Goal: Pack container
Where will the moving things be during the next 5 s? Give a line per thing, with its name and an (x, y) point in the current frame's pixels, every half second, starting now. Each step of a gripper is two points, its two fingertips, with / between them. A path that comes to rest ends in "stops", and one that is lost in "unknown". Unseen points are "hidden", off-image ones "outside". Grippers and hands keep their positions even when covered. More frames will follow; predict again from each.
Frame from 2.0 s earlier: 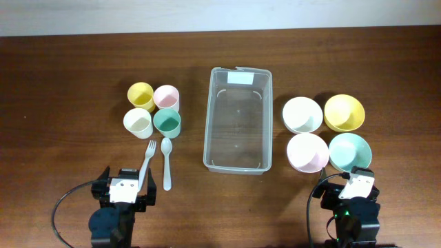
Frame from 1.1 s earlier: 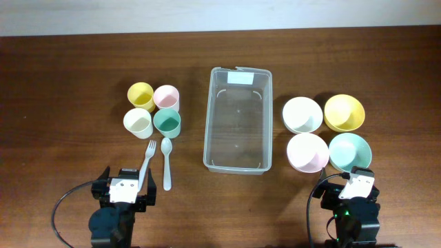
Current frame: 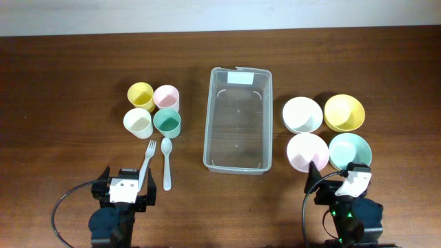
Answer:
teal bowl: (350, 152) (350, 152) (350, 152) (356, 152) (365, 151) (367, 151) (367, 151) (362, 147) stops
robot's right gripper: (312, 162)/(346, 165) (313, 151)/(348, 151) (345, 119)/(379, 133) (342, 133)/(367, 148) (354, 129)/(378, 144) (357, 132)/(381, 149) (377, 147)/(397, 167) (372, 163)/(373, 164) (390, 136)/(390, 136) (374, 131)/(393, 148) (364, 152)/(371, 160)

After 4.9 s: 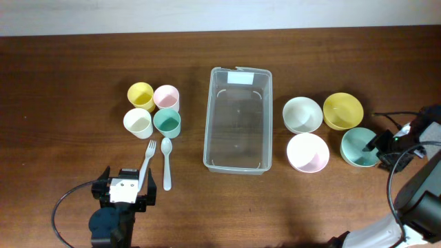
teal bowl: (361, 147) (371, 147) (361, 120) (292, 96) (245, 84) (243, 97) stops
yellow bowl: (343, 111) (341, 108) (340, 107) (340, 107) (340, 107) (340, 107) (340, 107) (340, 107) (336, 102) (342, 93) (312, 77)
white bowl: (302, 115) (302, 115) (302, 115) (302, 115) (302, 115) (302, 115) (302, 115) (302, 115) (296, 116) (292, 117) (292, 117)
robot's right gripper: (364, 150)/(376, 164) (375, 162)/(375, 162) (360, 130)/(360, 130) (279, 78)/(279, 78) (257, 86)/(257, 86) (239, 82)/(256, 82) (328, 67)/(352, 76) (343, 110)/(361, 121) (341, 117)/(346, 121) (351, 105)/(351, 105) (306, 75)/(306, 75)

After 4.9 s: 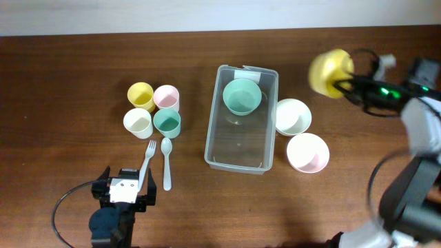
yellow bowl: (331, 73) (239, 92) (243, 94) (244, 94) (245, 93) (244, 94) (241, 97) stops
robot's right gripper: (330, 82)/(331, 83) (255, 91)/(255, 91) (252, 75)/(263, 76) (275, 72)/(283, 73) (256, 73)/(269, 73) (258, 83)/(262, 83) (238, 86)/(244, 85) (232, 92)/(236, 91) (232, 100)/(237, 99) (230, 82)/(233, 81) (217, 101)/(217, 101)

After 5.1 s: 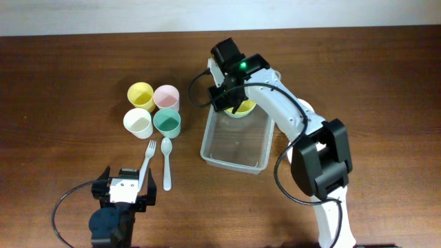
white bowl: (296, 116) (296, 116) (296, 116) (296, 116) (295, 116) (291, 110) (274, 62) (229, 92) (236, 96) stops
robot's right gripper: (217, 104)/(217, 104) (219, 102)/(219, 102) (290, 57)/(304, 56) (314, 103)/(326, 106) (306, 115)/(310, 116) (307, 112)/(307, 112) (275, 65)/(275, 65) (245, 90)/(245, 90) (260, 82)/(260, 82) (269, 84)/(282, 85) (315, 118)/(330, 122)

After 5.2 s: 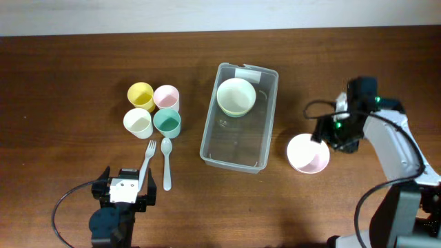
pink bowl: (308, 152) (308, 151) (315, 125) (271, 99) (243, 100) (232, 111) (230, 127) (229, 136) stops
robot's right gripper: (312, 140)/(330, 146) (319, 162)/(325, 165) (324, 139)/(324, 140) (280, 97)/(280, 97) (251, 95)/(251, 95) (244, 97)/(256, 96) (243, 95)/(255, 94) (238, 125)/(254, 121) (239, 133)/(250, 130) (246, 123)/(246, 123) (240, 106)/(249, 104)

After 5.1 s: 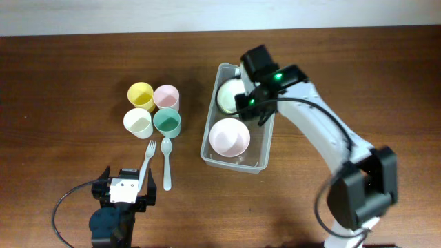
teal bowl: (236, 99) (236, 99) (241, 98) (245, 97) hidden (245, 99) stops
yellow bowl: (236, 97) (236, 97) (241, 96) (245, 96) hidden (245, 97) stops
white bowl: (236, 96) (236, 96) (241, 95) (245, 95) stops
pink bowl: (229, 137) (229, 137) (232, 135) (233, 129) (238, 105) (245, 89) (245, 94) stops
robot's left gripper: (111, 168)/(148, 170) (111, 168)/(148, 170) (111, 168)/(148, 170) (111, 168)/(148, 170) (111, 168)/(148, 170) (111, 168)/(148, 170) (111, 168)/(148, 170) (111, 168)/(148, 170) (119, 162)/(156, 168) (117, 140)/(154, 144) (125, 106)/(158, 105)
robot's right gripper: (240, 116)/(249, 114) (240, 128)/(245, 127) (238, 135)/(239, 135) (247, 126)/(247, 126) (255, 95)/(255, 95) (255, 85)/(265, 85) (305, 47)/(328, 51) (352, 48)/(387, 62) stops

